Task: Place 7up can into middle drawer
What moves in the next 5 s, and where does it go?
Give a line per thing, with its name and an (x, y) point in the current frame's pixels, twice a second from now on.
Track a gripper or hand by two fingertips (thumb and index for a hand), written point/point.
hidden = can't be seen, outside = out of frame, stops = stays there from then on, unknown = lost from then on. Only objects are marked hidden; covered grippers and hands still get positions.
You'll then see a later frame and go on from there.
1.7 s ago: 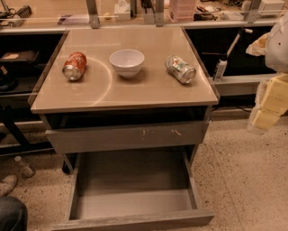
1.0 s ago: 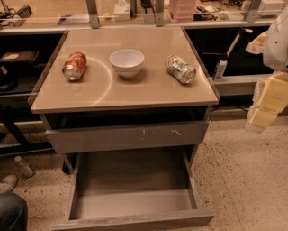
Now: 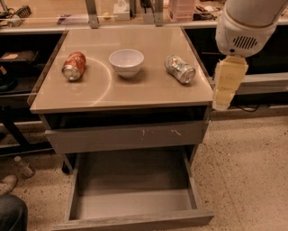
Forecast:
robot gripper with yellow fingers: (220, 107)/(221, 44) (203, 95)/(213, 42) (194, 87)/(208, 39) (187, 81)/(203, 37) (178, 73)/(197, 34) (170, 67)/(190, 32) (166, 68)/(186, 36) (164, 71)/(183, 41) (162, 75)/(181, 47) (168, 77)/(183, 53) (174, 80)/(184, 60)
human hand: outside (13, 125)/(6, 123) outside outside outside (11, 143)/(5, 141) (14, 149)/(8, 146) (17, 153)/(10, 150) (19, 158)/(12, 155) outside outside

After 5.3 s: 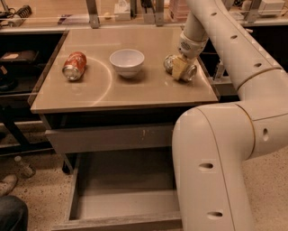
silver-green 7up can: (180, 68) (180, 68) (182, 69) (195, 74) (207, 80) (205, 89) (207, 90) (214, 109) (219, 128) (208, 144) (197, 160)
robot gripper with yellow fingers: (176, 79)/(183, 63) (176, 78)/(182, 64) (178, 79)/(184, 65) (189, 83)/(196, 69) (201, 90)/(209, 76) (199, 99)/(207, 85) (200, 100)/(209, 85) (206, 121)/(215, 104) (209, 139)/(220, 123) (199, 155)/(208, 139) (189, 170)/(197, 156)

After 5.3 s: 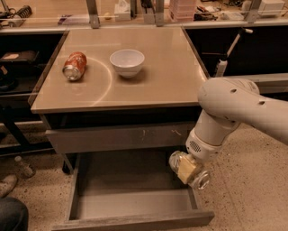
silver-green 7up can: (189, 170) (184, 173) (177, 174) (176, 176) (172, 179) (168, 182) (159, 188) (152, 189) (145, 189) (141, 187) (137, 186)
robot gripper with yellow fingers: (182, 181)/(190, 167) (176, 183)/(185, 170) (169, 183)/(177, 171) (167, 184)/(175, 173) (163, 186)/(172, 176) (159, 188)/(167, 180) (149, 192)/(158, 186) (143, 192)/(151, 187) (136, 192)/(144, 188) (132, 189)/(139, 187) (129, 187)/(136, 186)

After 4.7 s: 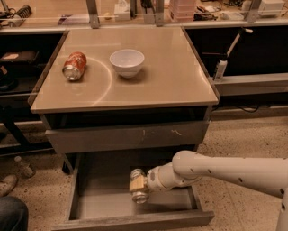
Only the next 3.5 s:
silver-green 7up can: (139, 186) (137, 186) (134, 187) (132, 189) (131, 189) (131, 189) (130, 189) (131, 192)
robot gripper with yellow fingers: (130, 188)/(137, 186) (128, 187)/(135, 186) (126, 188)/(132, 188) (123, 189)/(130, 190) (122, 190)/(129, 190) (122, 190)/(129, 190) (122, 189)/(129, 191) (119, 189)/(130, 194)

